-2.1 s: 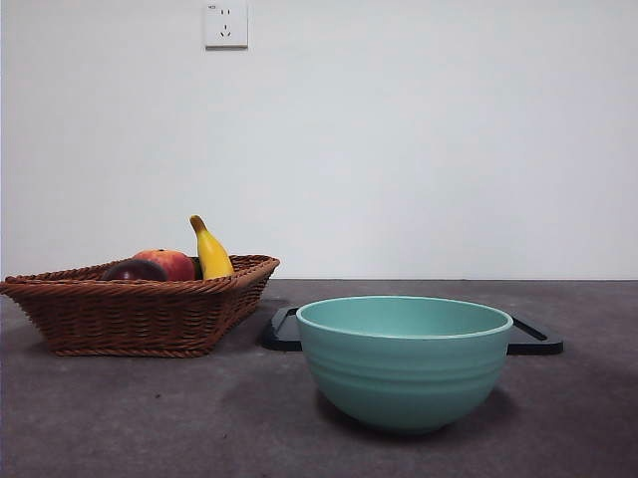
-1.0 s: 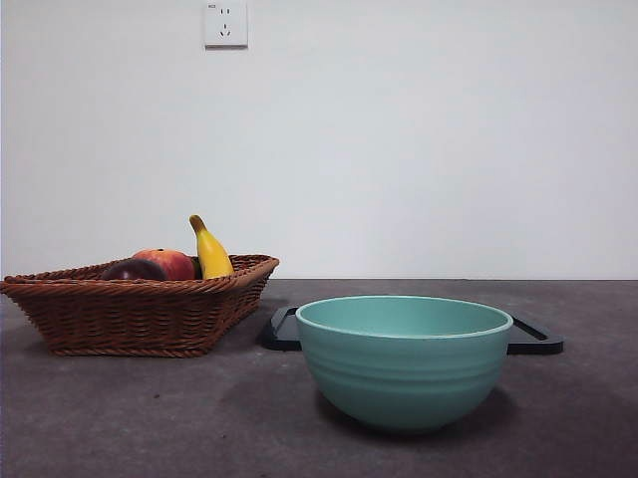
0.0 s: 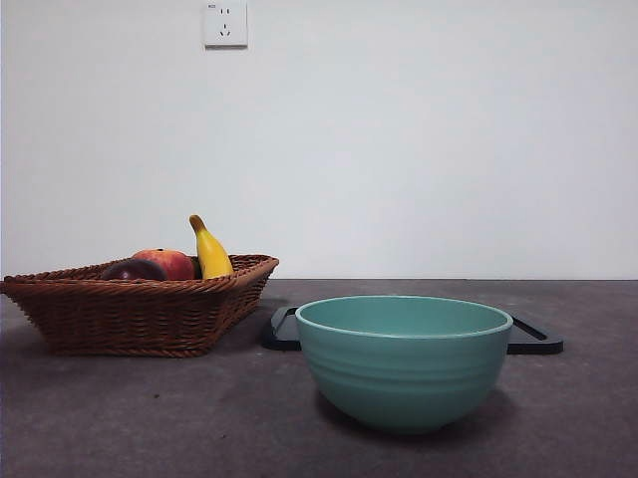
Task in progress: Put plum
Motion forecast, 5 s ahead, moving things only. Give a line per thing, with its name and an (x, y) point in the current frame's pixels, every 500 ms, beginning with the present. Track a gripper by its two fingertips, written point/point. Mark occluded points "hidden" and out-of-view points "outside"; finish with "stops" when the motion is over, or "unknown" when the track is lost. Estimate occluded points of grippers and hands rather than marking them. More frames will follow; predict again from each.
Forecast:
dark red plum: (135, 291) (135, 291) (135, 291) (135, 291) (135, 291) (135, 291) (135, 291) (135, 291) (133, 292) (148, 253) (187, 159)
left gripper: outside outside outside outside (27, 117)/(102, 73) (73, 175)/(145, 156) (95, 237)/(164, 229) (101, 282)/(169, 277) (100, 305)/(163, 303) (122, 274)/(178, 267) (176, 193)/(225, 175)

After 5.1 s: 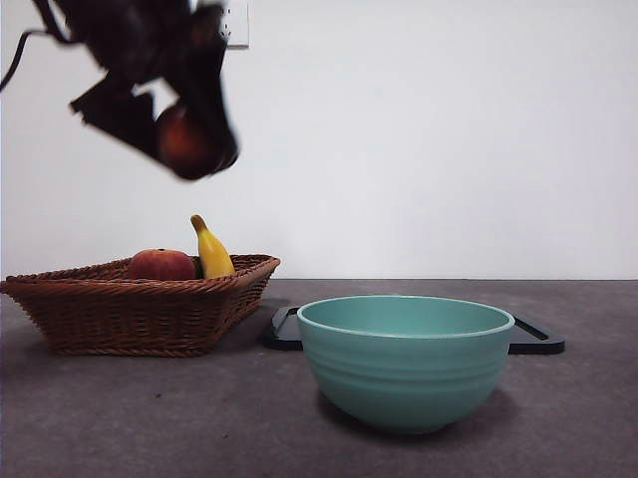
dark red plum: (195, 140) (319, 115) (390, 277) (397, 331) (402, 349) (406, 349) (407, 350) (407, 350) (407, 350) (408, 350) (404, 323)
teal bowl: (404, 362) (404, 362) (404, 362) (400, 362) (400, 363) (403, 363) (403, 363) (403, 363) (403, 363) (403, 363) (399, 336)
left gripper: (187, 176)/(234, 156) (303, 165)/(368, 126) (364, 312)/(428, 317) (365, 356)/(429, 369) (347, 318)/(428, 325) (281, 79)/(340, 44) (140, 88)/(149, 9) (75, 95)/(61, 0) (78, 91)/(63, 0) (80, 90)/(65, 0) (84, 88)/(68, 0)
right gripper: outside outside outside outside outside outside outside (580, 14)/(630, 95) (505, 141)/(564, 193) (454, 282)/(495, 300) (453, 311)/(467, 313)

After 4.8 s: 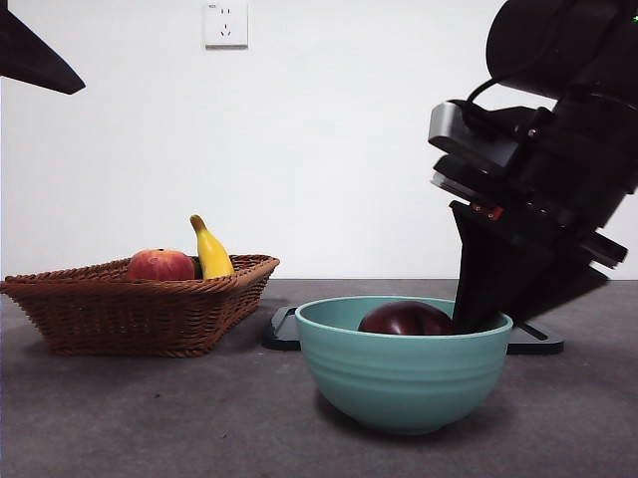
dark red plum: (409, 350) (396, 278) (381, 233) (396, 288) (396, 294) stops
teal bowl: (404, 362) (390, 290) (378, 241) (393, 295) (393, 301) stops
left gripper: (81, 90)/(66, 0) (89, 85)/(73, 0) (89, 85)/(73, 0) (89, 85)/(73, 0) (89, 85)/(73, 0) (89, 85)/(73, 0) (89, 85)/(73, 0) (89, 85)/(73, 0) (177, 51)/(199, 0) (306, 128)/(365, 87) (355, 230)/(421, 210)
right gripper: (458, 337)/(473, 339) (445, 266)/(457, 269) (423, 226)/(432, 228) (434, 283)/(446, 285) (445, 245)/(469, 253) (519, 80)/(548, 98) (607, 4)/(621, 36) (626, 0)/(635, 35) stops

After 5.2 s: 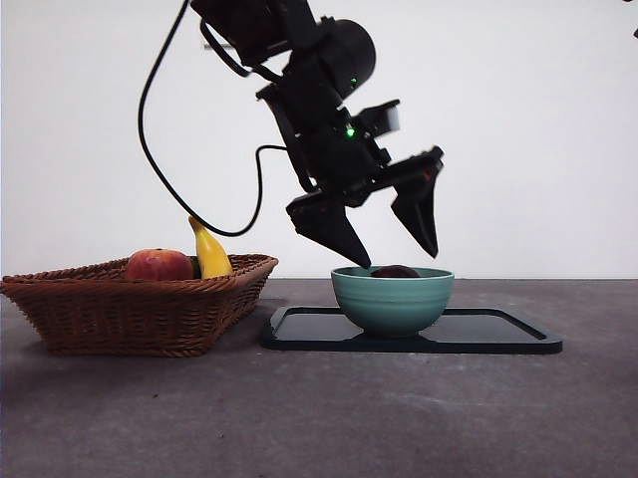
dark red plum: (396, 294) (383, 290) (388, 268) (355, 147) (227, 21) (141, 109) (134, 256) (140, 292) stops
left gripper: (368, 267)/(435, 256) (366, 292)/(425, 286) (370, 270)/(427, 268) (368, 192)/(425, 187) outside (121, 106)/(189, 104) (124, 250)/(180, 248) (129, 295)/(184, 292) (125, 269)/(189, 263) (121, 156)/(168, 132) (105, 64)/(117, 0)

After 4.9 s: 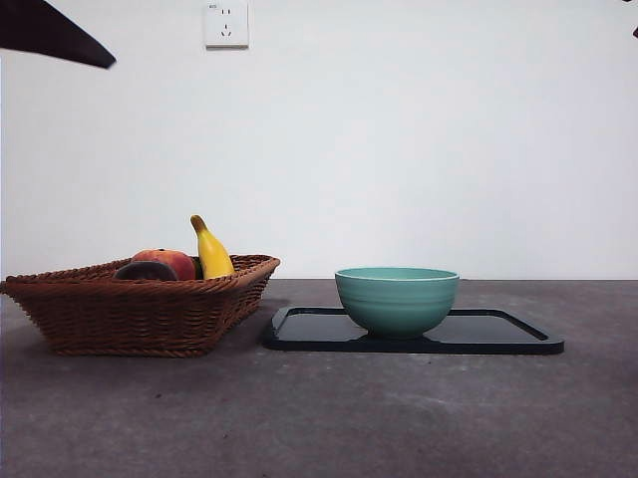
teal bowl: (396, 301) (396, 301) (396, 301) (396, 301) (396, 301) (399, 271) (404, 166) (424, 161) (402, 340) (403, 358) (403, 358)
left gripper: (113, 64)/(130, 0) (85, 66)/(85, 0) stops
right gripper: (625, 0)/(635, 35) (622, 1)/(633, 36) (520, 75)/(559, 109) (436, 181)/(478, 197) (428, 266)/(461, 275) (445, 258)/(452, 259) (451, 154)/(459, 157) (478, 140)/(490, 143) (456, 304)/(469, 306) (454, 321)/(468, 322) (439, 197)/(482, 207)

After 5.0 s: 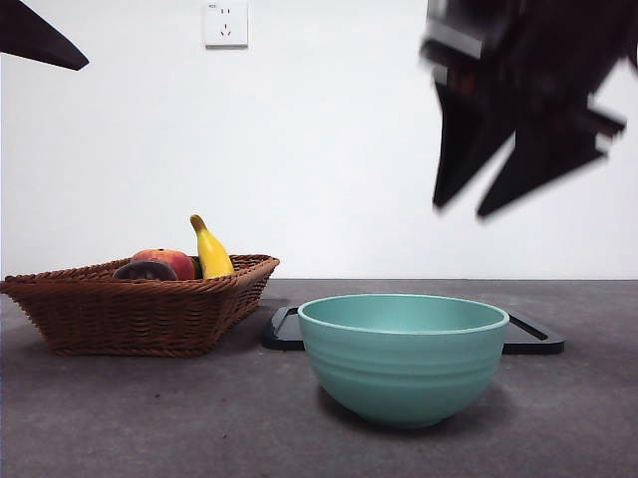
left gripper: (85, 66)/(85, 0) (85, 66)/(85, 0) (85, 66)/(85, 0) (89, 48)/(93, 0) (95, 28)/(101, 3) (96, 21)/(102, 8) (97, 20)/(103, 9) outside outside outside outside
right gripper: (438, 207)/(481, 216) (491, 32)/(526, 60) (558, 0)/(585, 26) (562, 0)/(580, 18) (567, 0)/(576, 9) stops

